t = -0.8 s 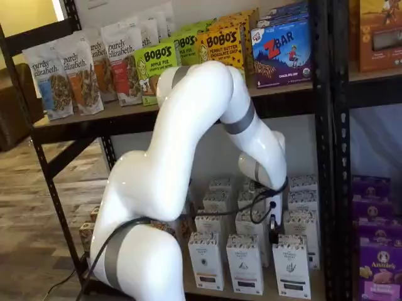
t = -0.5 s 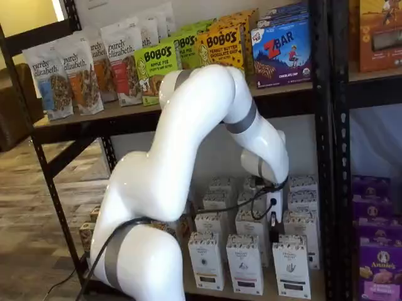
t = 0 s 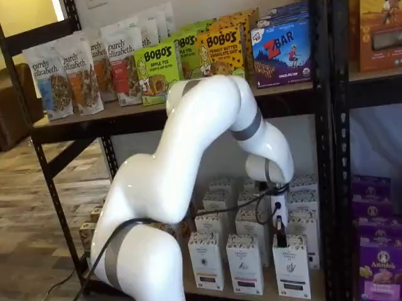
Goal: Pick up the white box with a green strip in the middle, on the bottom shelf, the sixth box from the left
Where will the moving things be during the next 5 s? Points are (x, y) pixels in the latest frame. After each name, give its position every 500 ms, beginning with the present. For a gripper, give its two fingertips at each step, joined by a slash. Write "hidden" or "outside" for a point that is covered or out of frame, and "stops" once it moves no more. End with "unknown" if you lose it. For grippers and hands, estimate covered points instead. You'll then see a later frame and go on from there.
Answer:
white box with green strip: (291, 267) (291, 267) (291, 267) (291, 267) (291, 267) (291, 267) (291, 268) (285, 267) (278, 265) (267, 256) (260, 251)
gripper: (282, 243)/(283, 224) (286, 249)/(287, 230) (288, 254)/(289, 237) (286, 260)/(287, 242) (285, 260)/(286, 245) (285, 258)/(286, 245) (285, 258)/(285, 248) (282, 257)/(283, 246) (273, 256)/(274, 245) (264, 247)/(265, 235) (248, 235)/(250, 222)

